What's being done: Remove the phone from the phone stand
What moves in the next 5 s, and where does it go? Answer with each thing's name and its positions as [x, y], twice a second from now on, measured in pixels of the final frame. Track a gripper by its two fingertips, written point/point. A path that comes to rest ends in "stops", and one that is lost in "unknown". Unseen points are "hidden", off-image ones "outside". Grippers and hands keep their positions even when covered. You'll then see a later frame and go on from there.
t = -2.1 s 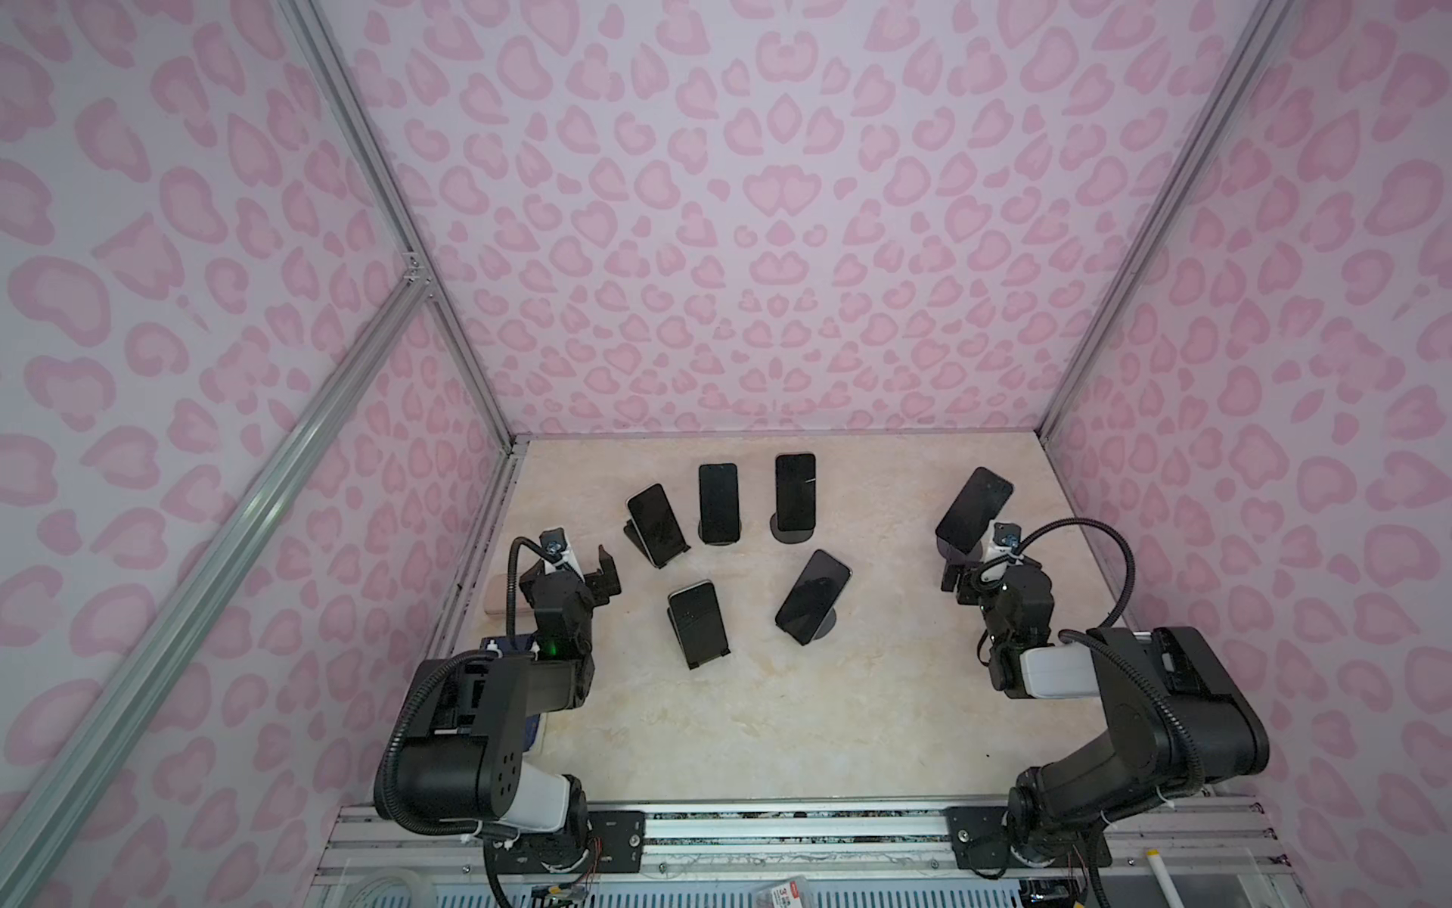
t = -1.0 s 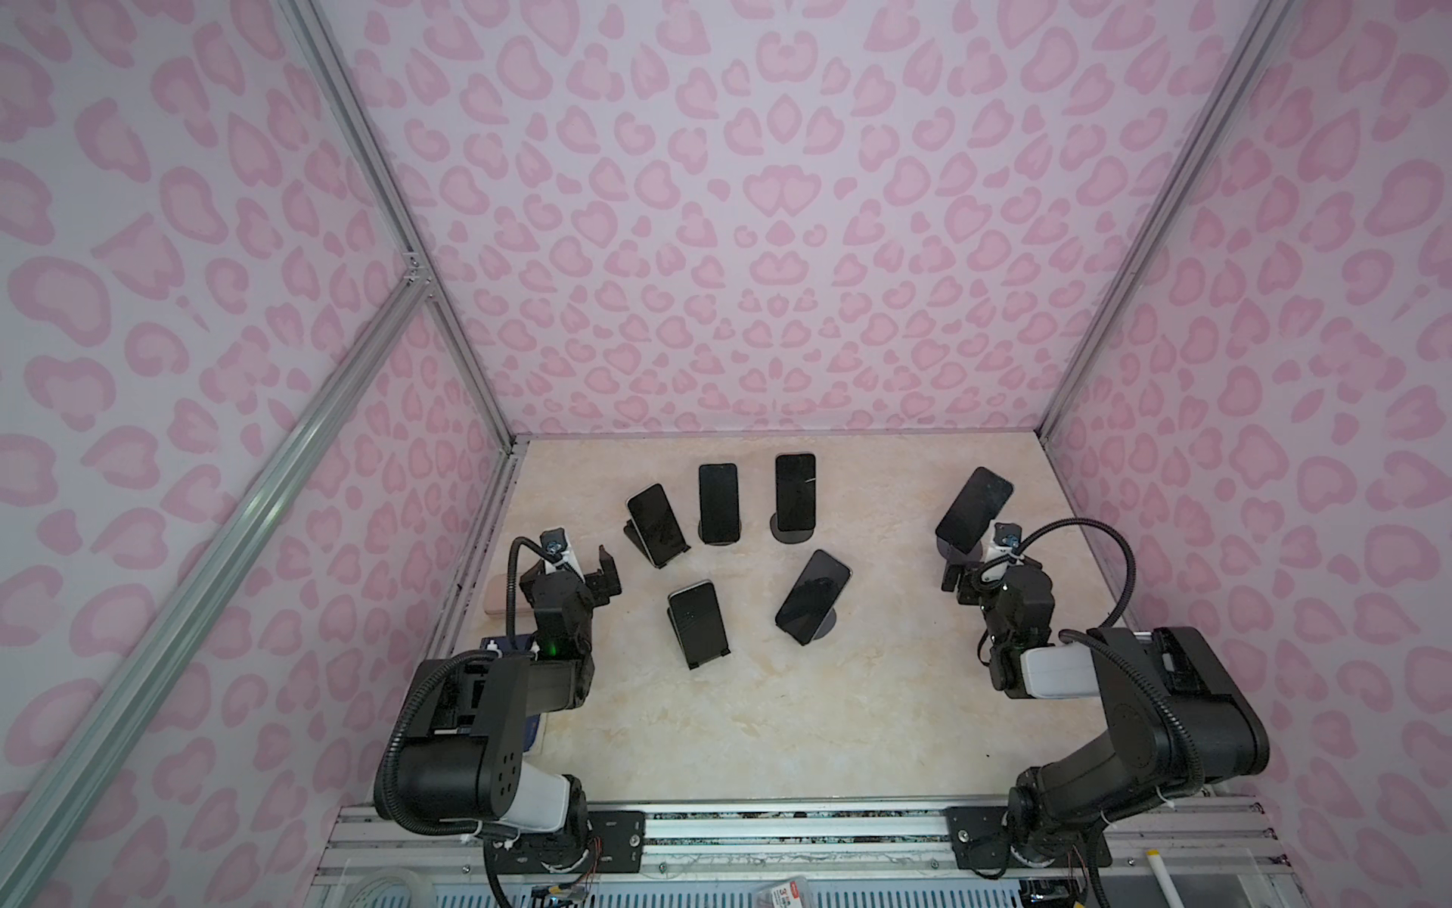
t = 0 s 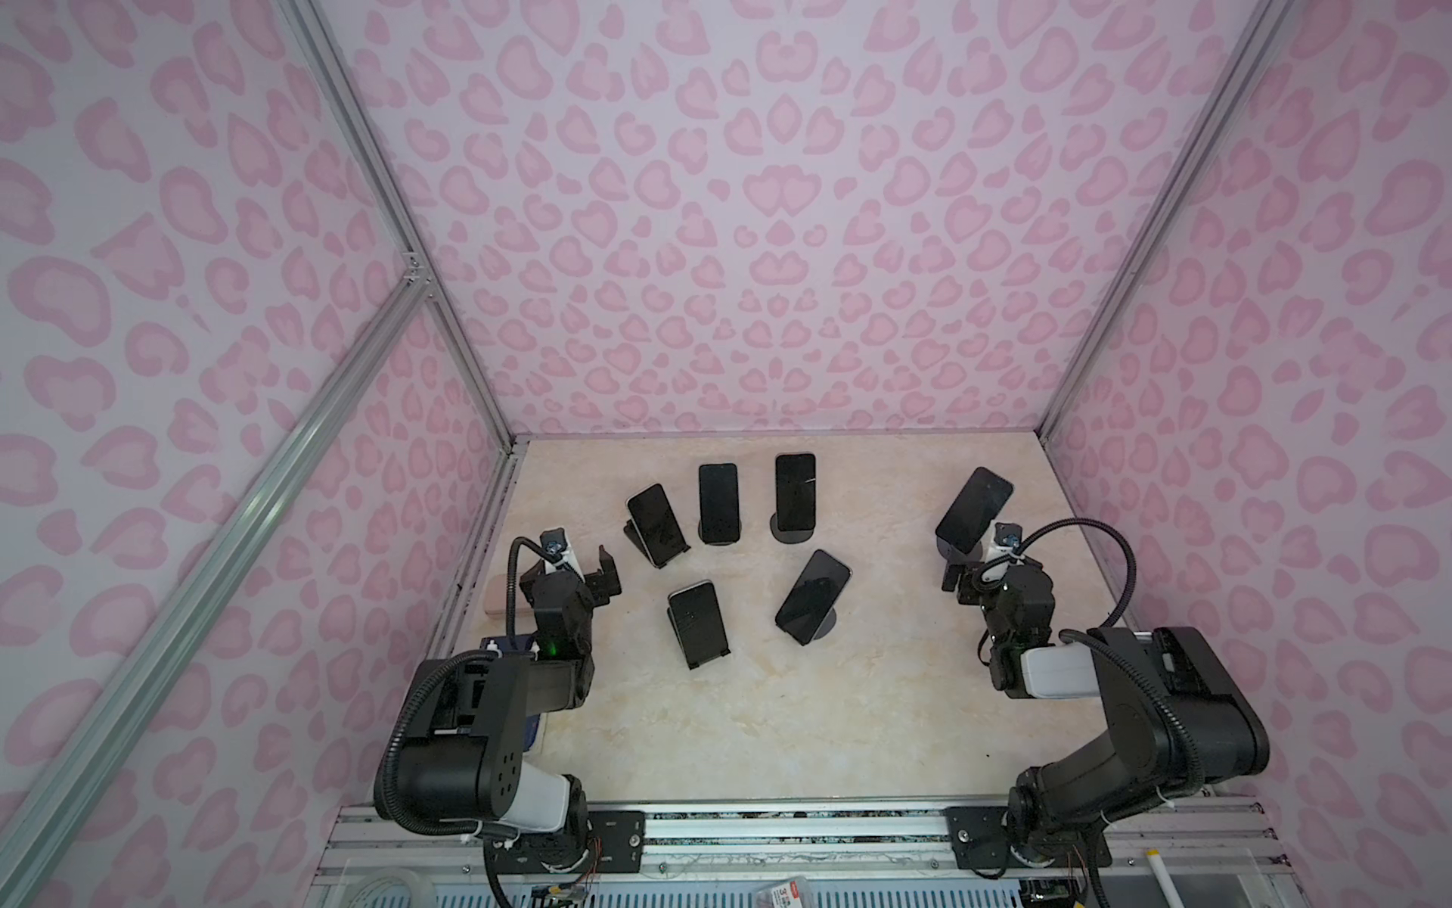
robot's left gripper: [546, 560]/[603, 549] [521, 543]/[582, 526] [502, 521]/[558, 487] [555, 535]/[603, 506] [609, 575]/[646, 547] [608, 590]/[644, 550] stops
robot's right gripper: [952, 549]/[1010, 552] [958, 523]/[1019, 527] [975, 462]/[1043, 478] [928, 505]/[979, 514] [891, 516]/[939, 524] [775, 537]/[826, 534] [686, 587]/[743, 566] [668, 592]/[727, 572] [657, 595]/[717, 574] stops

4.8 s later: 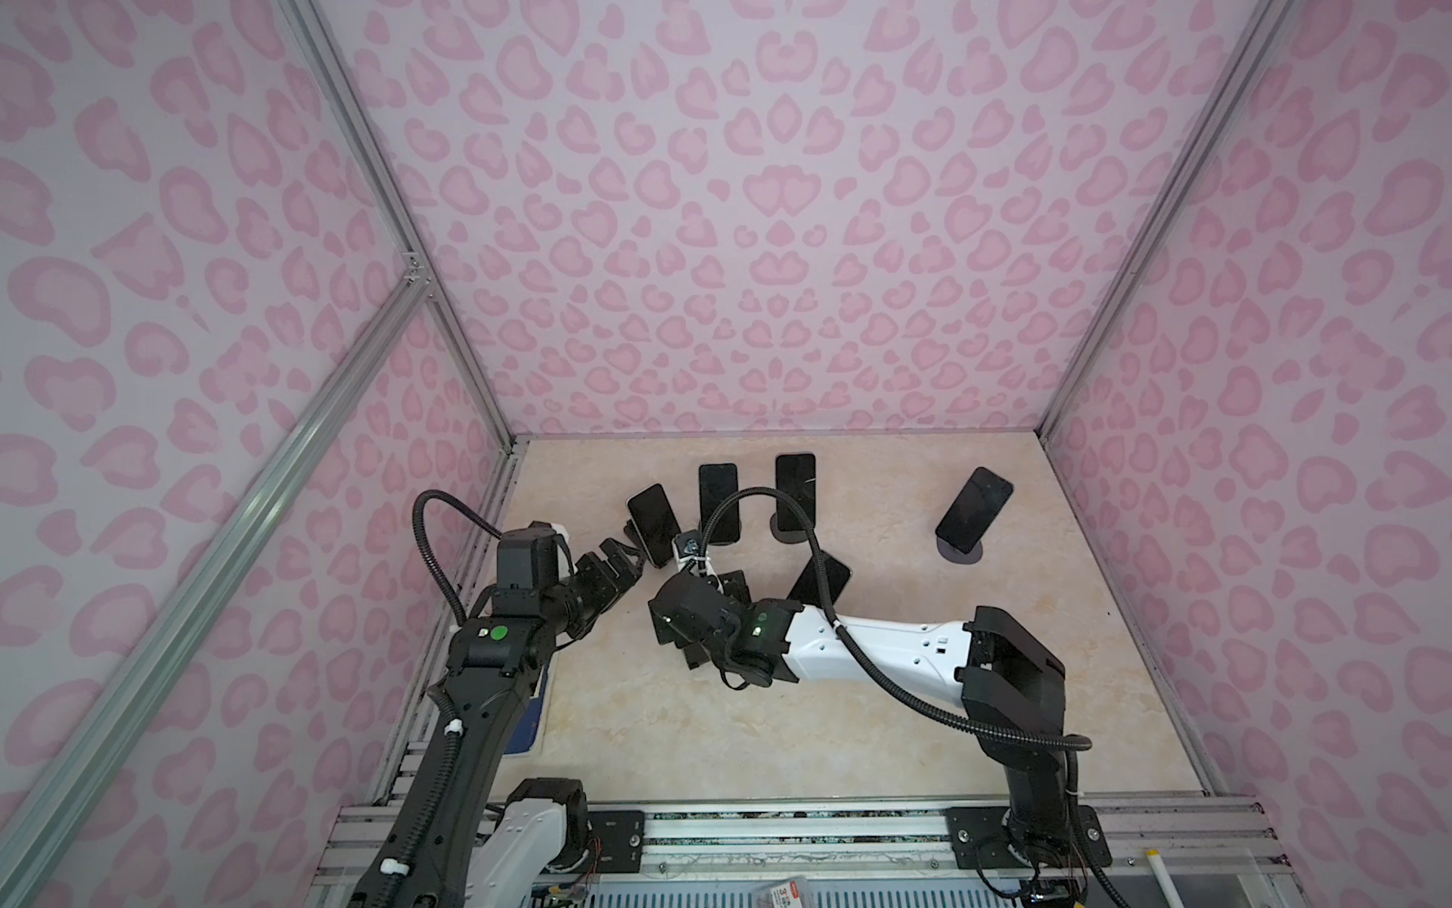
black smartphone: [699, 622] [699, 622] [699, 622] [699, 622] [699, 622] [713, 613] [777, 596] [853, 588] [914, 586] [907, 598] [899, 607]
robot's left gripper: [606, 595]/[644, 555] [605, 594]/[643, 554] [605, 595]/[643, 554] [604, 593]/[642, 553] [601, 586]/[640, 546] [618, 561]/[655, 527] [667, 540]/[705, 519] [702, 528]/[742, 511] [713, 530]/[753, 514] [720, 536]/[759, 520] [727, 541]/[765, 525]
robot's right gripper: [658, 600]/[715, 580] [661, 605]/[714, 585] [665, 605]/[711, 588] [665, 608]/[707, 590] [669, 605]/[711, 587] [676, 587]/[721, 567] [737, 556]/[785, 537] [871, 534]/[919, 526] [891, 553]/[936, 548] [884, 569]/[926, 565] [873, 580]/[912, 577]

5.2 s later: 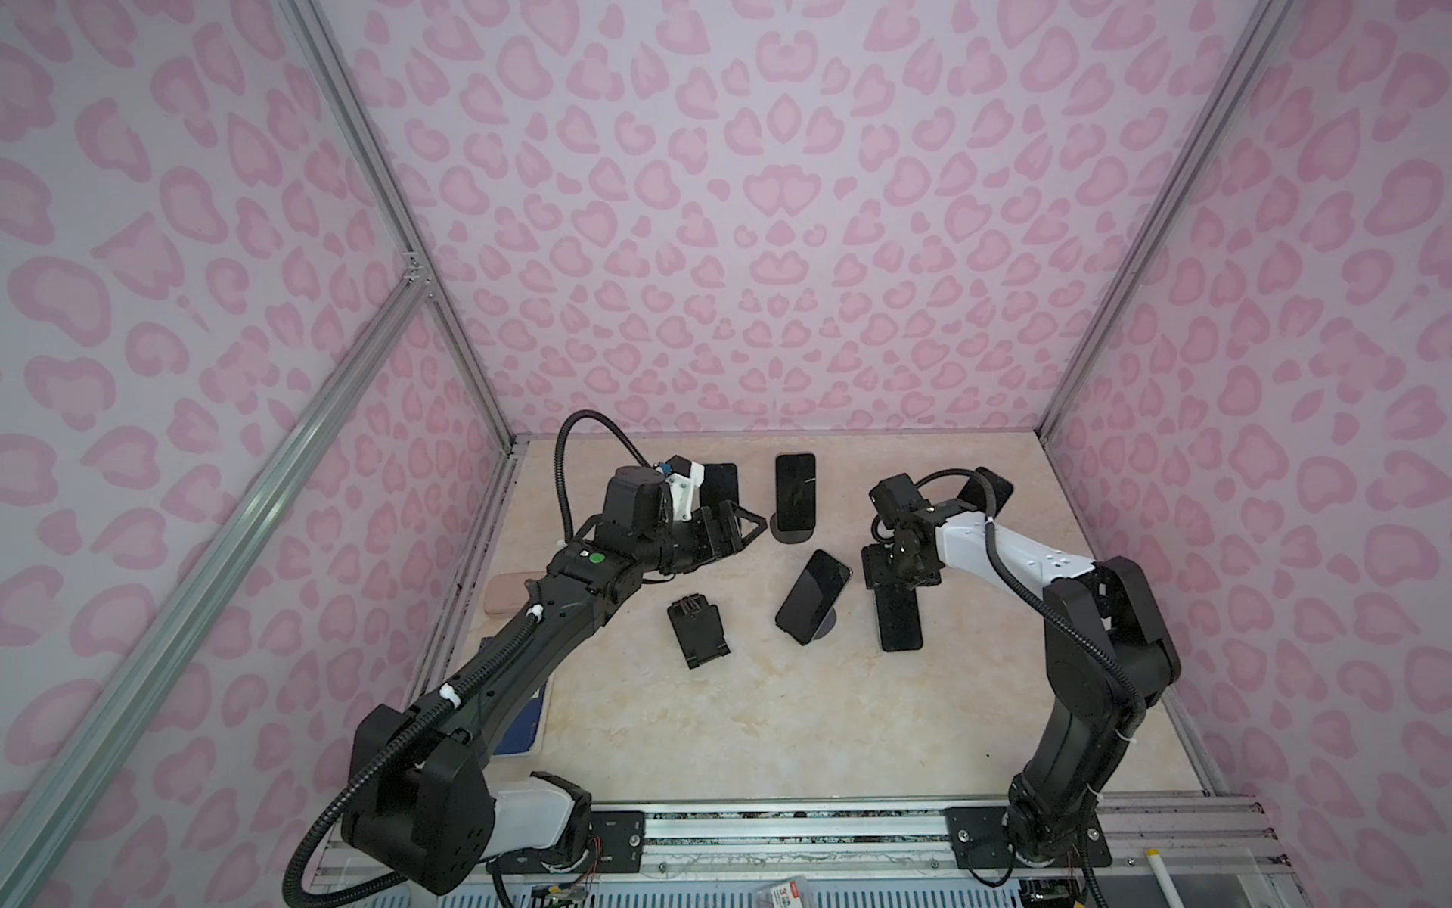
robot's left gripper: [729, 542]/[767, 525] [729, 541]/[767, 526] [729, 540]/[767, 525] [726, 537]/[764, 522] [719, 540]/[759, 525] [714, 544]/[754, 529] [711, 542]/[751, 526] [700, 530]/[742, 516] [680, 539]/[724, 528] [716, 539]/[762, 531] [711, 515]/[764, 509]
robot's right gripper: [869, 580]/[909, 577] [864, 589]/[902, 587] [859, 595]/[897, 592] [856, 595]/[894, 591] [855, 595]/[896, 590] [857, 591]/[898, 589] [861, 582]/[907, 580] [881, 560]/[927, 560] [917, 558]/[972, 563] [949, 582]/[1010, 591] [952, 561]/[1008, 572]

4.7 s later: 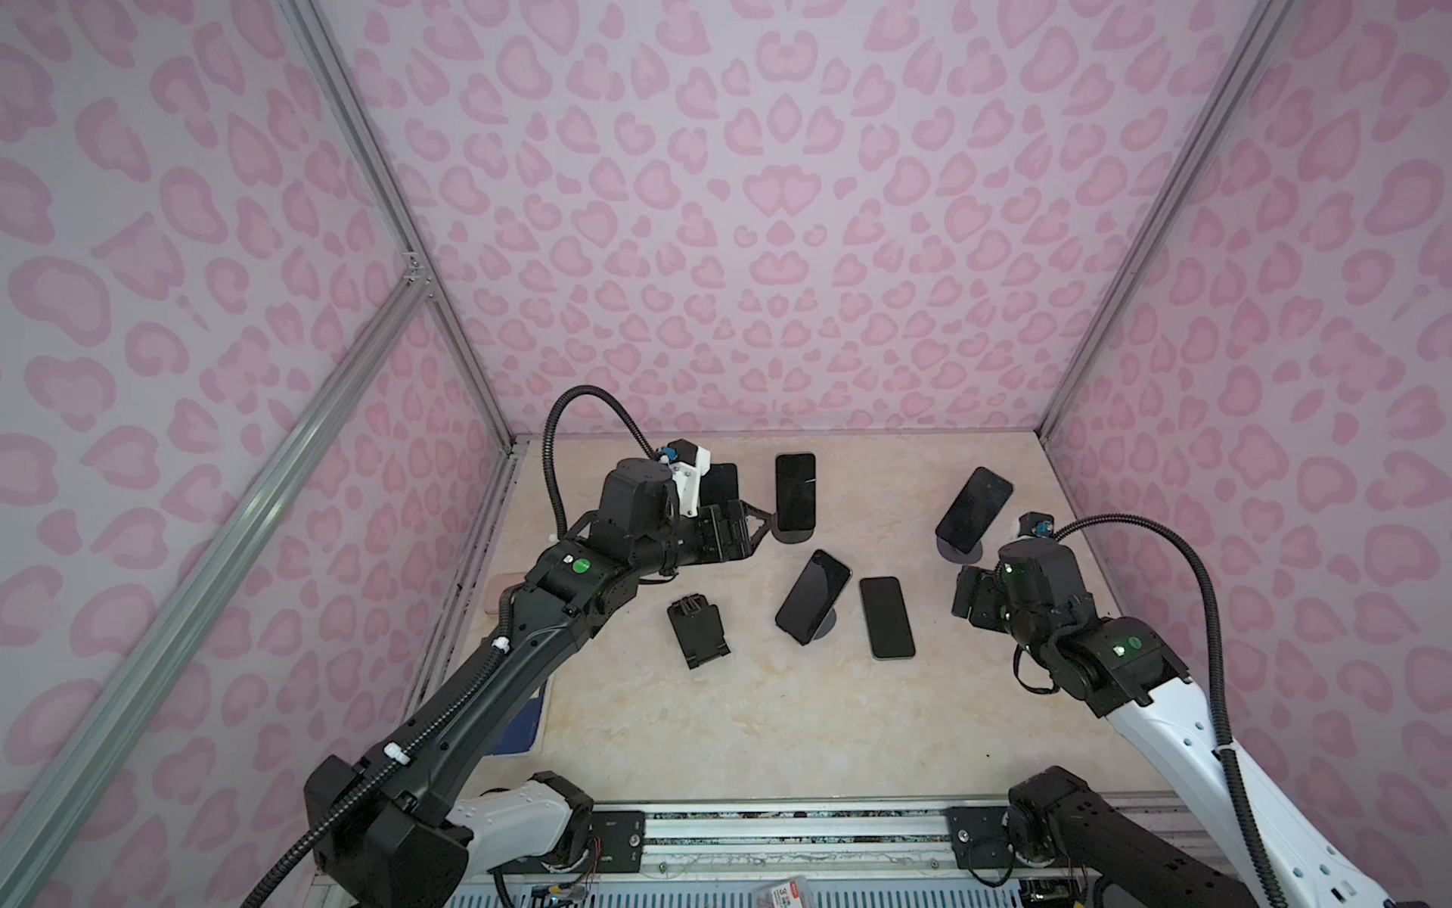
robot's left gripper: [724, 527]/[772, 520] [678, 508]/[734, 496] [633, 531]/[676, 496] [643, 534]/[680, 496] [633, 525]/[671, 489] [634, 523]/[672, 488] [653, 518]/[688, 487] [675, 509]/[702, 480] stops
robot's right gripper: [960, 578]/[1023, 591] [942, 528]/[997, 541] [842, 476]/[901, 478] [808, 470]/[861, 475] [784, 469]/[837, 473] [787, 480]/[845, 479] [773, 454]/[829, 451] [771, 453]/[825, 451] [771, 458]/[824, 457] stops

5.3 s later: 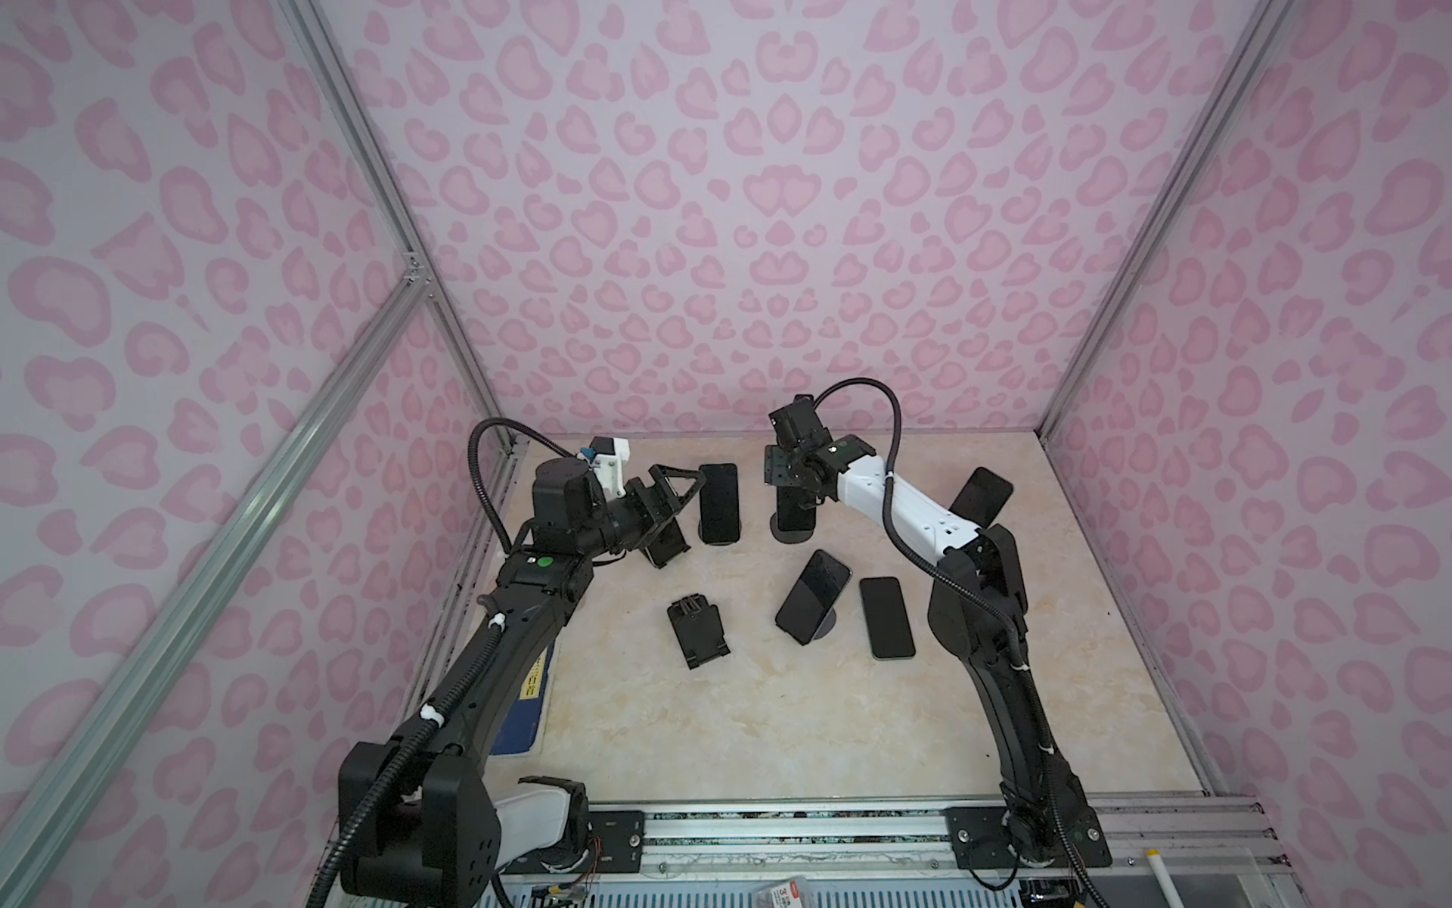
black smartphone: [794, 493] [795, 491] [796, 487] [800, 476] [838, 480] [923, 554] [940, 588] [941, 599] [941, 611] stops
robot's left gripper: [678, 506]/[704, 478] [678, 506]/[704, 478] [678, 505]/[704, 478] [678, 506]/[704, 478] [698, 511]/[725, 487] [749, 530]/[779, 520] [761, 539]/[791, 530] stops
robot's right gripper: [773, 464]/[813, 464] [774, 463]/[812, 463] [775, 458]/[812, 457] [777, 446]/[816, 445] [809, 444]/[851, 439] [902, 520]/[947, 513] [918, 560]/[960, 555] [914, 573]/[954, 568] [910, 580]/[949, 575] [907, 587]/[945, 583] [906, 592]/[943, 588]

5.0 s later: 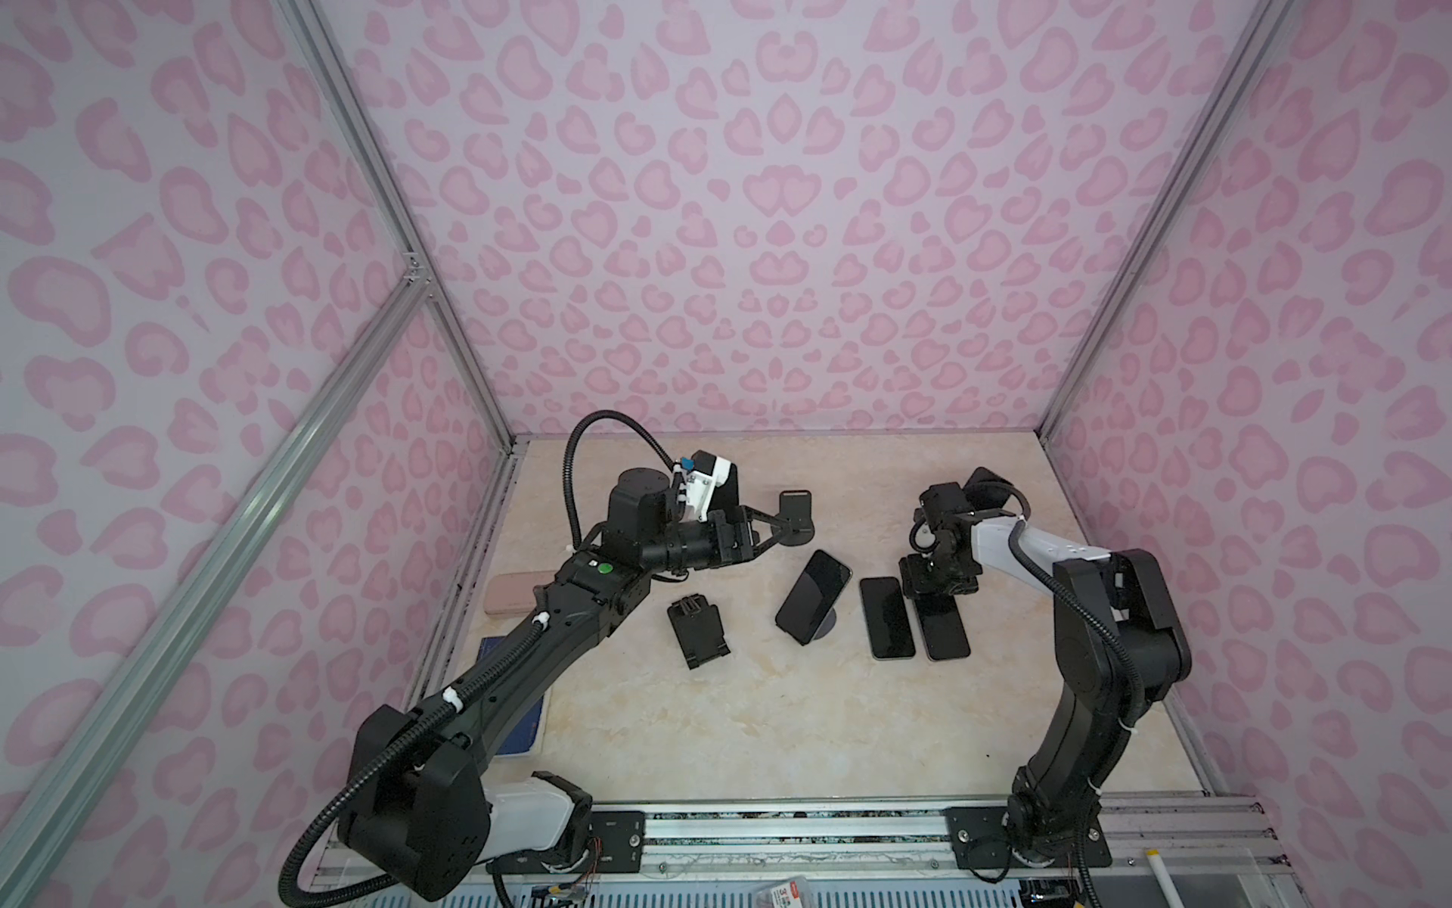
robot's left gripper: [761, 538]/[791, 530] [760, 535]/[790, 529] [759, 533]/[789, 528] [758, 533]/[789, 528] [757, 532]/[788, 528] [756, 530]/[787, 527] [747, 527]/[780, 523] [741, 532]/[781, 531] [752, 545]/[797, 553] [718, 503]/[773, 501] [670, 502]/[729, 489]
robot's right gripper: [906, 592]/[943, 588] [903, 590]/[942, 587] [902, 589]/[943, 586] [907, 584]/[945, 582] [907, 584]/[948, 582] [902, 561]/[947, 560] [914, 529]/[964, 533] [928, 574]/[982, 581] [925, 599]/[978, 605] [962, 563]/[1019, 577] [971, 524]/[1028, 543]

